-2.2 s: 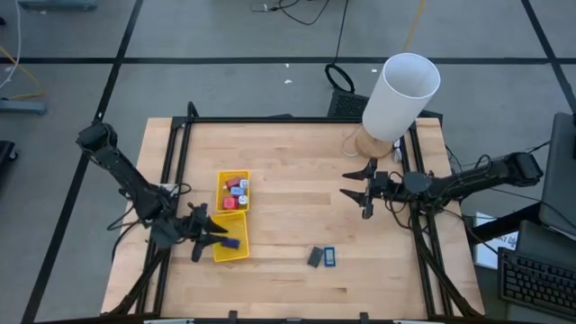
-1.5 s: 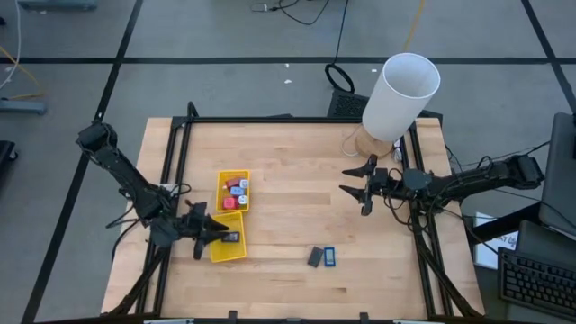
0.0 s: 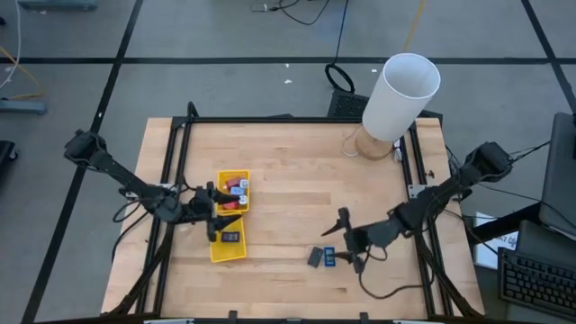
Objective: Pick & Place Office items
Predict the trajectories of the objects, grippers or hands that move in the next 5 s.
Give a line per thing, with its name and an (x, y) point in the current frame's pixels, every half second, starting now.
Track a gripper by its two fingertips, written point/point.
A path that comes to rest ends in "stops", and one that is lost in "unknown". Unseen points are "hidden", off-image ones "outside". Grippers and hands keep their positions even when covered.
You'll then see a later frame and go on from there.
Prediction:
bright blue stamp: (329, 257) (329, 257) (329, 257) (329, 255) (328, 235) (328, 234) (328, 234) (327, 241) (326, 249) (325, 246) (324, 243)
robot's right gripper: (326, 254)/(321, 236) (328, 269)/(325, 252) (329, 279)/(327, 263) (330, 273)/(329, 258) (318, 245)/(321, 230) (319, 255)/(320, 239) (326, 219)/(330, 205) (329, 230)/(331, 216) (331, 245)/(332, 231) (326, 259)/(323, 244) (327, 256)/(325, 241)

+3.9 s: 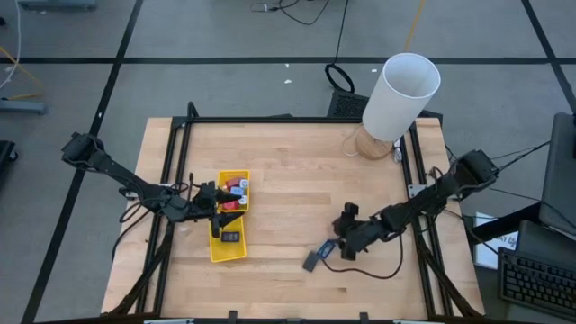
bright blue stamp: (326, 249) (325, 247) (324, 244) (323, 241) (323, 241) (322, 240) (319, 238) (313, 238) (309, 237) stops
robot's left gripper: (242, 198)/(245, 212) (242, 198)/(245, 212) (242, 198)/(245, 212) (242, 198)/(245, 212) (242, 198)/(245, 212) (242, 198)/(245, 212) (242, 198)/(245, 212) (247, 204)/(247, 220) (263, 214)/(263, 232) (292, 226)/(292, 246) (306, 226)/(307, 246)
robot's right gripper: (330, 239)/(331, 225) (328, 257)/(326, 241) (328, 258)/(325, 243) (327, 252)/(326, 240) (325, 245)/(324, 238) (324, 243)/(324, 240) (320, 243)/(320, 239) (313, 243)/(313, 239) (308, 240)/(308, 236) stops

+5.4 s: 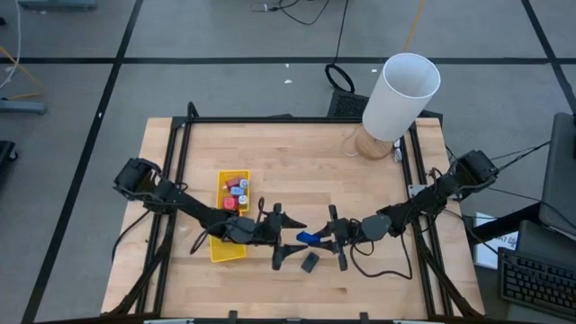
bright blue stamp: (309, 238) (309, 238) (309, 238) (309, 238) (309, 238) (309, 238) (309, 238) (304, 239) (282, 239) (260, 240) (239, 239)
robot's left gripper: (306, 227)/(308, 246) (306, 227)/(308, 247) (307, 230)/(307, 249) (307, 230)/(307, 249) (307, 230)/(307, 249) (307, 231)/(307, 248) (307, 236)/(307, 242) (306, 237)/(306, 242) (297, 239)/(297, 244) (260, 239)/(260, 243) (228, 244)/(229, 248)
robot's right gripper: (308, 243)/(307, 239) (308, 243)/(308, 239) (308, 243)/(308, 239) (308, 243)/(308, 239) (308, 243)/(308, 239) (308, 243)/(308, 239) (308, 243)/(308, 240) (309, 245)/(308, 240) (315, 247)/(313, 239) (318, 234)/(317, 226) (313, 217)/(313, 210)

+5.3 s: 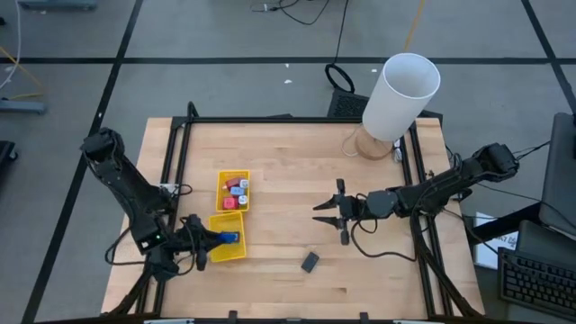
bright blue stamp: (227, 238) (228, 243) (228, 249) stops
robot's right gripper: (313, 217)/(313, 209) (313, 217)/(313, 210) (313, 217)/(313, 210) (313, 226)/(312, 218) (313, 268)/(306, 253) (314, 268)/(307, 250) (302, 242)/(303, 226) (309, 262)/(304, 246) (313, 272)/(305, 257) (315, 266)/(308, 252) (313, 266)/(307, 254)

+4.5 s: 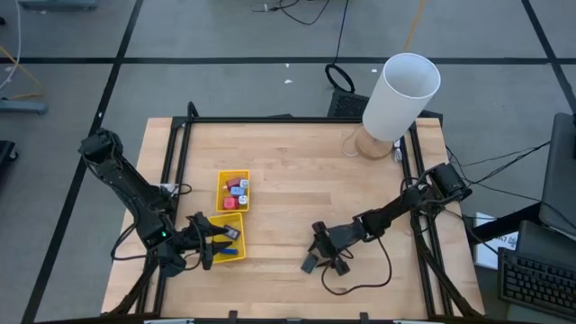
black stamp: (310, 263) (307, 264) (304, 265) (301, 248) (299, 232) (297, 222) (297, 222) (297, 222) (293, 223) (272, 231) (240, 242)
robot's left gripper: (229, 231)/(233, 243) (230, 229)/(234, 240) (230, 228)/(234, 240) (232, 227)/(236, 239) (248, 216)/(253, 226) (273, 218)/(277, 228) (293, 223)/(296, 236) (294, 221)/(297, 231) (295, 225)/(296, 228) (274, 229)/(274, 232) (235, 243)/(235, 247)
robot's right gripper: (315, 266)/(308, 252) (313, 266)/(307, 254) (310, 264)/(305, 255) (305, 257)/(300, 247) (301, 228)/(301, 218) (302, 223)/(303, 214) (302, 223)/(302, 214) (302, 223)/(303, 214) (302, 224)/(303, 214) (307, 224)/(309, 209) (320, 216)/(322, 202)

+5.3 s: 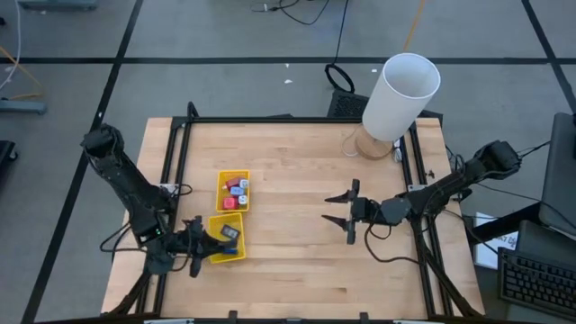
robot's left gripper: (225, 245)/(225, 249) (223, 234)/(223, 237) (224, 232)/(225, 237) (224, 237)/(225, 242) (240, 208)/(241, 215) (236, 186)/(237, 192) (231, 182)/(230, 188) stops
robot's right gripper: (322, 215)/(324, 201) (322, 215)/(324, 201) (322, 215)/(324, 201) (322, 215)/(324, 201) (322, 215)/(324, 201) (323, 214)/(325, 199) (336, 214)/(336, 200) (357, 215)/(355, 202) (364, 203)/(363, 190) (365, 198)/(364, 186) (363, 209)/(360, 196)

